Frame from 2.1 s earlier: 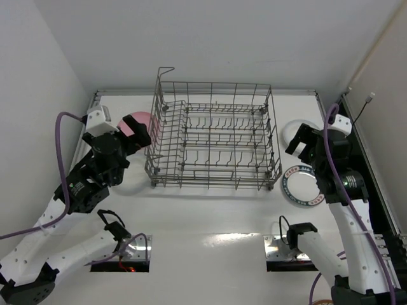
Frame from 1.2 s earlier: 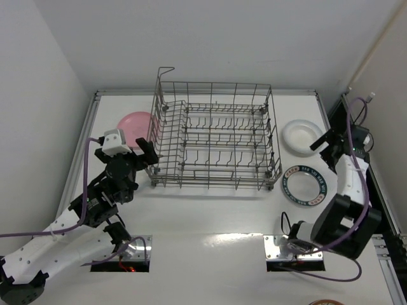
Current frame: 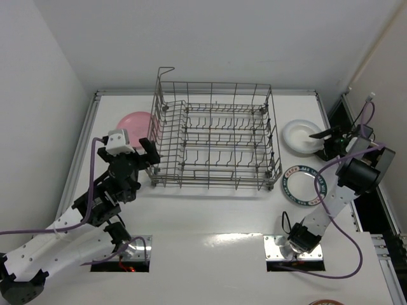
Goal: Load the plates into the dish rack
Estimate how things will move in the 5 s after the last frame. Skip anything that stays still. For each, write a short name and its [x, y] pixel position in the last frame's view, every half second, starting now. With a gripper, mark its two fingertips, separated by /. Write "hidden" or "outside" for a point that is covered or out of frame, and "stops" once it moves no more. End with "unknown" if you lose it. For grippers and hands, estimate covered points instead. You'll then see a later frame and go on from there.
plain white deep plate: [303, 137] [303, 132] [308, 117] [297, 118] [273, 130] [260, 134] [261, 133] [258, 138] stops
robot's right gripper: [311, 137]/[313, 150] [308, 144]/[309, 144] [319, 131]/[319, 132] [309, 126]/[310, 127] [282, 131]/[283, 132] [272, 135]/[273, 135] [276, 134]/[277, 135] [266, 141]/[268, 141] [250, 137]/[266, 139] [299, 134]/[323, 149] [307, 177]/[322, 194]

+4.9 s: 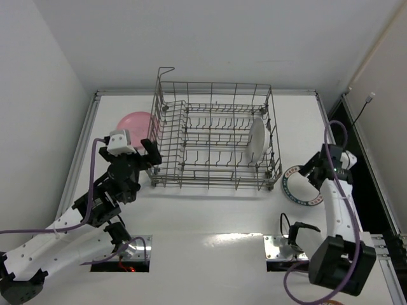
green-rimmed plate with lettering: [304, 186] [304, 186] [304, 186] [300, 177] [294, 168] [294, 168] [294, 167] [292, 164] [288, 157] [293, 153] [322, 130]
robot's right gripper: [307, 175]/[324, 191] [306, 183]/[317, 202] [304, 188]/[311, 207] [303, 180]/[307, 194] [306, 183]/[306, 183] [314, 171]/[316, 182] [303, 178]/[304, 189] [301, 168]/[302, 178] [300, 164]/[300, 167] [301, 166]/[301, 166] [330, 145]/[330, 145]

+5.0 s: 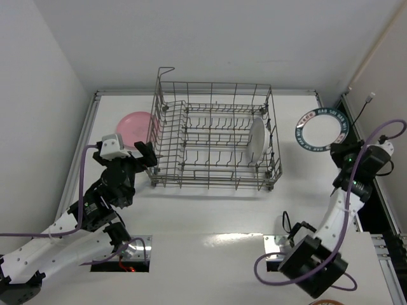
green-rimmed plate with lettering: [322, 130] [307, 121] [284, 117] [254, 129] [253, 136] [247, 141] [247, 145] stops
robot's left gripper: [126, 148]/[152, 142] [126, 147]/[152, 142] [128, 147]/[154, 143] [128, 147]/[154, 143] [128, 147]/[154, 143] [129, 147]/[155, 143] [129, 147]/[155, 143] [131, 151]/[156, 146] [111, 154]/[133, 138] [101, 123]/[116, 101] [113, 156]/[123, 136]
robot's right gripper: [332, 144]/[332, 144] [322, 135]/[322, 135] [303, 125]/[303, 125] [267, 131]/[267, 131] [266, 132]/[266, 132] [254, 139]/[254, 139] [236, 146]/[249, 147] [222, 107]/[242, 113] [215, 126]/[237, 126] [224, 124]/[247, 123] [232, 126]/[255, 125]

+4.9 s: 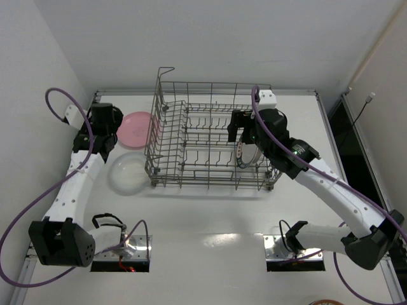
white fluted-rim plate: [130, 173] [130, 173] [130, 173] [132, 171] [134, 168] [129, 161] [123, 149] [115, 130] [125, 101] [164, 90] [201, 105]
robot's left gripper: [103, 137]/[113, 116] [120, 177]/[130, 156] [129, 195]/[138, 176] [132, 193]/[137, 180] [130, 184]/[131, 181] [118, 163]/[118, 163] [112, 160]/[112, 160] [102, 133]/[102, 133] [115, 107]/[115, 107] [151, 87]/[151, 87] [182, 104]/[182, 104]
robot's right gripper: [229, 127]/[252, 126] [237, 126]/[260, 125] [239, 126]/[261, 126] [244, 126]/[266, 127] [247, 128]/[269, 129] [247, 129]/[268, 130] [247, 128]/[268, 130] [242, 130]/[262, 130] [232, 130]/[247, 128] [233, 129]/[240, 130] [236, 128]/[240, 130]

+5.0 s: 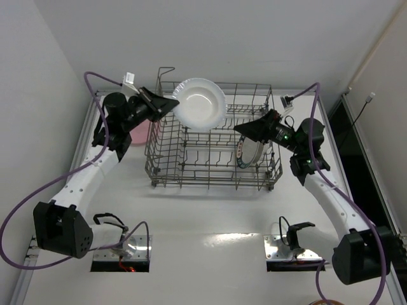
white fluted-rim plate: [199, 104] [218, 121] [226, 128] [237, 129] [255, 131] [253, 134] [249, 133] [240, 133] [234, 138] stops
robot's left gripper: [177, 101]/[177, 101] [199, 114]/[199, 114] [207, 121]/[207, 121] [208, 121]/[210, 120] [194, 111]/[204, 109] [145, 103]/[158, 97] [138, 111]/[152, 104] [136, 112]/[152, 104] [136, 112]/[152, 104] [130, 115]/[149, 104] [98, 104]/[114, 85]
robot's right gripper: [236, 127]/[240, 129] [236, 129]/[240, 134] [240, 133]/[240, 133] [247, 134]/[247, 135] [271, 130]/[272, 130] [268, 138]/[270, 139] [264, 129]/[265, 129] [255, 130]/[256, 130] [242, 135]/[243, 135] [230, 136]/[246, 135] [233, 123]/[254, 122]

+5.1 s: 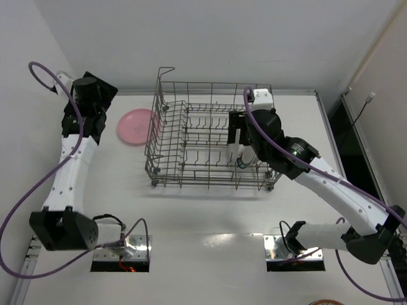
pink plate: [139, 126] [139, 126] [139, 126] [142, 124] [118, 98] [133, 73] [203, 86] [228, 117] [240, 123] [245, 110] [237, 116]
robot's left gripper: [97, 107]/[108, 87] [122, 137]/[129, 123] [129, 144]/[135, 132] [133, 138]/[133, 138] [105, 118]/[105, 118] [122, 92]/[122, 92] [186, 103]/[186, 103] [205, 127]/[205, 127] [194, 127]/[214, 123] [154, 114]/[178, 107] [151, 123]/[175, 118]
robot's right gripper: [231, 127]/[252, 126] [243, 127]/[266, 125] [251, 127]/[274, 127] [260, 125]/[282, 127] [252, 127]/[277, 128] [229, 135]/[250, 128] [235, 127]/[255, 123] [241, 129]/[253, 130] [255, 131]/[256, 132] [277, 120]/[279, 120] [246, 121]/[248, 121]

